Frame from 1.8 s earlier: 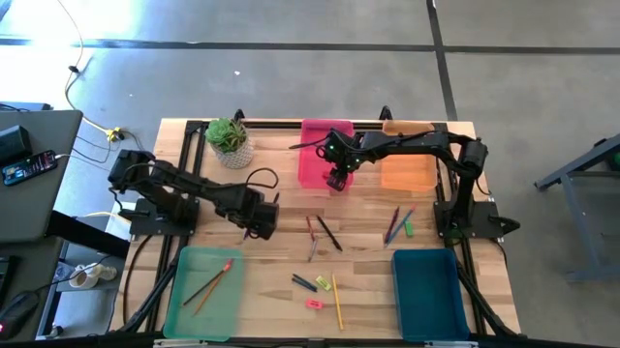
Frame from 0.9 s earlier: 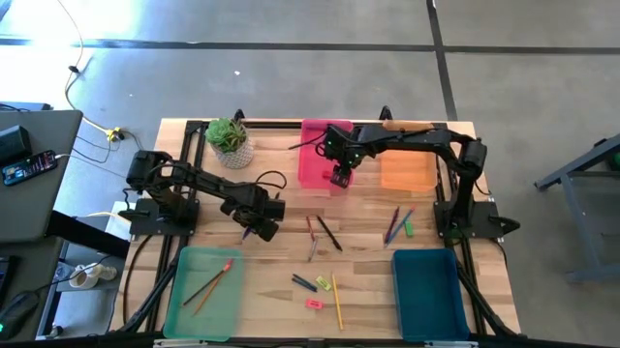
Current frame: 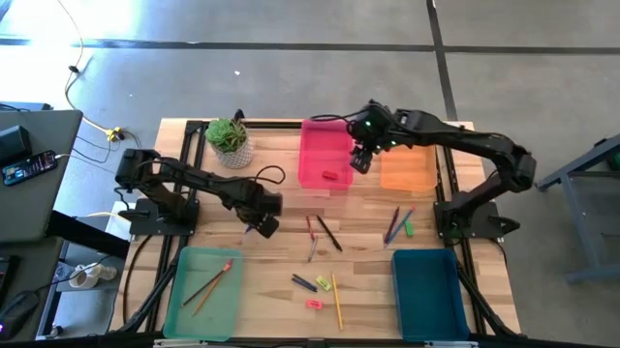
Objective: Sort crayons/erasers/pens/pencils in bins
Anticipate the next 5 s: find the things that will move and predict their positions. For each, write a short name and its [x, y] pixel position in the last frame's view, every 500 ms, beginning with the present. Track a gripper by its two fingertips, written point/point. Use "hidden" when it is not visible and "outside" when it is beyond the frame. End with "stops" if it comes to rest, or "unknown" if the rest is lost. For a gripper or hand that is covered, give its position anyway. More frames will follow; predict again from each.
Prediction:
blue pen: [255, 219] [270, 207] [298, 198] [308, 194] [310, 191] [311, 187] [318, 182] [325, 177] hidden [382, 130] [398, 142]
robot's left gripper: [253, 222]/[254, 222] [270, 214]/[271, 215] [296, 206]/[297, 206] [308, 200]/[308, 201] [309, 194]/[309, 194] [310, 193]/[310, 193] [308, 191]/[309, 195] [303, 176]/[306, 186] [295, 154]/[299, 161] [282, 143]/[287, 148] [270, 150]/[276, 154]
robot's right gripper: [350, 155]/[355, 146] [342, 173]/[347, 165] [329, 179]/[333, 170] [320, 184]/[322, 174] [310, 185]/[312, 176] [307, 179]/[309, 175] [309, 177]/[309, 176] [323, 168]/[324, 168] [349, 138]/[349, 138] [380, 120]/[381, 120] [397, 130]/[398, 130]

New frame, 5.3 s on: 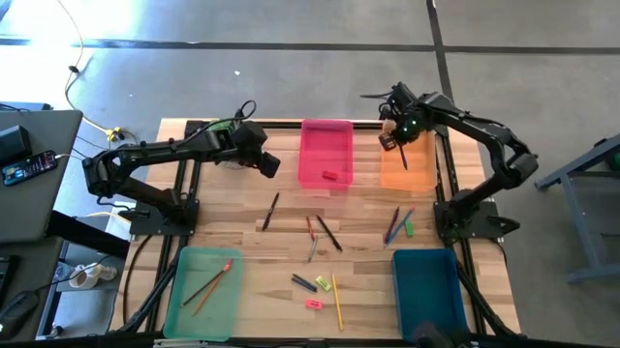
blue pen: [402, 154] [400, 161] [397, 167] stops
robot's left gripper: [265, 159]/[271, 162] [265, 159]/[271, 162] [264, 160]/[270, 163] [261, 170]/[267, 173] [264, 186]/[270, 189] [263, 199]/[269, 203] [264, 205]/[270, 209] [268, 208]/[275, 211] [267, 208]/[272, 211] [269, 210]/[270, 210] [281, 205]/[281, 206]
robot's right gripper: [397, 144]/[398, 143] [399, 153]/[400, 152] [396, 155]/[403, 151] [396, 148]/[403, 144] [383, 160]/[390, 156] [375, 176]/[381, 172] [374, 179]/[380, 174] [375, 176]/[381, 170] [376, 175]/[381, 169] [377, 168]/[381, 162] [368, 161]/[371, 155]

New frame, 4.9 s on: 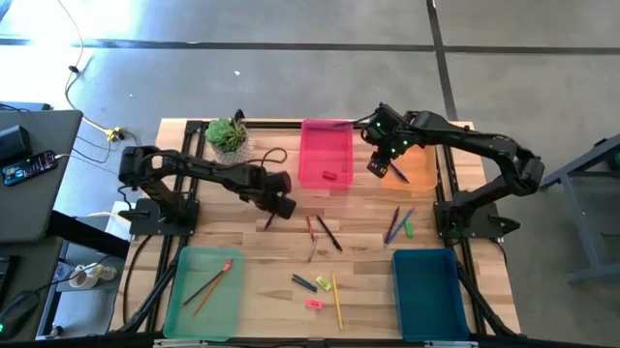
black pen: [274, 211] [299, 189] [314, 165] [319, 153] [322, 149] [324, 147] [324, 148] [338, 150] [361, 151] [396, 142] [409, 150]
robot's left gripper: [276, 209]/[277, 209] [301, 189]/[302, 189] [317, 159]/[317, 159] [321, 153]/[321, 153] [325, 148]/[325, 149] [325, 148]/[325, 149] [324, 148]/[325, 151] [318, 147]/[321, 154] [311, 150]/[315, 156] [307, 150]/[311, 155] [303, 147]/[308, 152]
robot's right gripper: [371, 162]/[375, 156] [361, 152]/[362, 145] [345, 144]/[344, 137] [329, 142]/[328, 135] [324, 144]/[324, 136] [323, 140]/[323, 138] [323, 140]/[323, 139] [329, 147]/[329, 146] [358, 144]/[358, 143] [393, 130]/[393, 129] [404, 140]/[404, 140]

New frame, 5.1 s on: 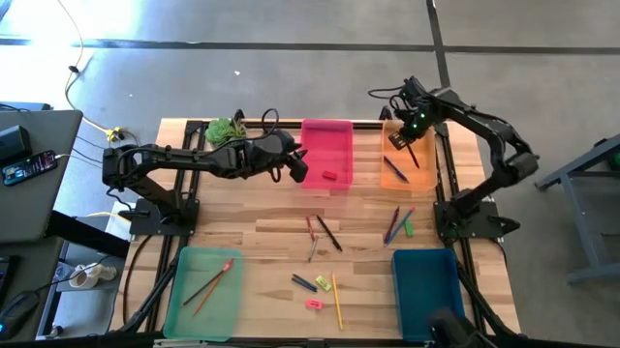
robot's left gripper: [302, 146]/[306, 151] [280, 155]/[286, 158] [261, 169]/[267, 172] [259, 179]/[265, 183] [259, 184]/[264, 188] [248, 194]/[252, 199] [244, 196]/[249, 201] stops
robot's right gripper: [404, 142]/[404, 142] [401, 153]/[403, 151] [396, 150]/[401, 147] [372, 160]/[377, 156] [347, 196]/[349, 189] [330, 203]/[331, 196] [324, 212]/[324, 204] [321, 228]/[318, 220] [319, 244]/[313, 239] [314, 250]/[309, 245] [317, 251]/[311, 247]

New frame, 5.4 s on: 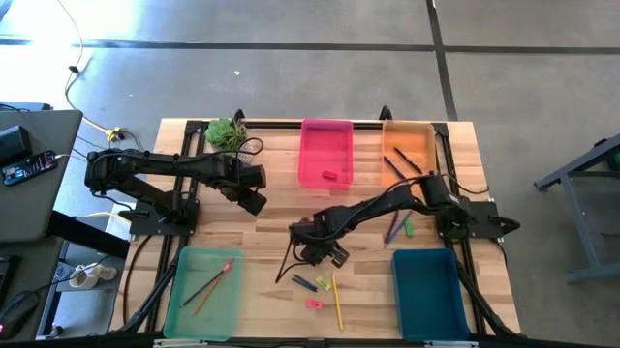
gray crayon: hidden hidden hidden hidden [346, 213] [373, 219] [391, 243] [406, 263] [404, 265] hidden hidden
robot's left gripper: [240, 197]/[246, 201] [241, 197]/[246, 201] [242, 200]/[247, 205] [255, 206]/[259, 212] [281, 217]/[283, 224] [298, 227]/[298, 235] [301, 230]/[301, 238] [299, 260]/[298, 269] [304, 283]/[304, 293] [310, 302]/[309, 312] [311, 302]/[309, 310]
robot's right gripper: [317, 250]/[316, 250] [319, 249]/[319, 248] [318, 239]/[318, 238] [338, 218]/[338, 218] [367, 216]/[367, 216] [396, 232]/[396, 232] [417, 256]/[417, 256] [420, 274]/[420, 274] [419, 276]/[419, 276] [417, 279]/[420, 274] [414, 282]/[419, 276]

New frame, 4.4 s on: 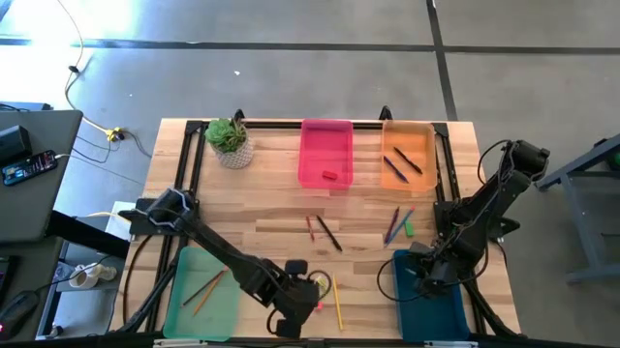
robot's left gripper: [308, 299]/[307, 308] [310, 303]/[308, 311] [315, 300]/[314, 309] [315, 297]/[312, 311] [313, 297]/[312, 308] [312, 302]/[311, 305] [317, 300]/[317, 303] [333, 267]/[334, 270] [347, 222]/[348, 224] [346, 187]/[347, 189] [334, 163]/[335, 165]
robot's right gripper: [418, 278]/[419, 275] [415, 281]/[420, 275] [414, 283]/[419, 276] [414, 283]/[419, 276] [415, 281]/[420, 275] [416, 280]/[420, 273] [415, 273]/[420, 265] [410, 254]/[414, 245] [407, 235]/[411, 226] [400, 217]/[406, 209] [390, 205]/[398, 199]

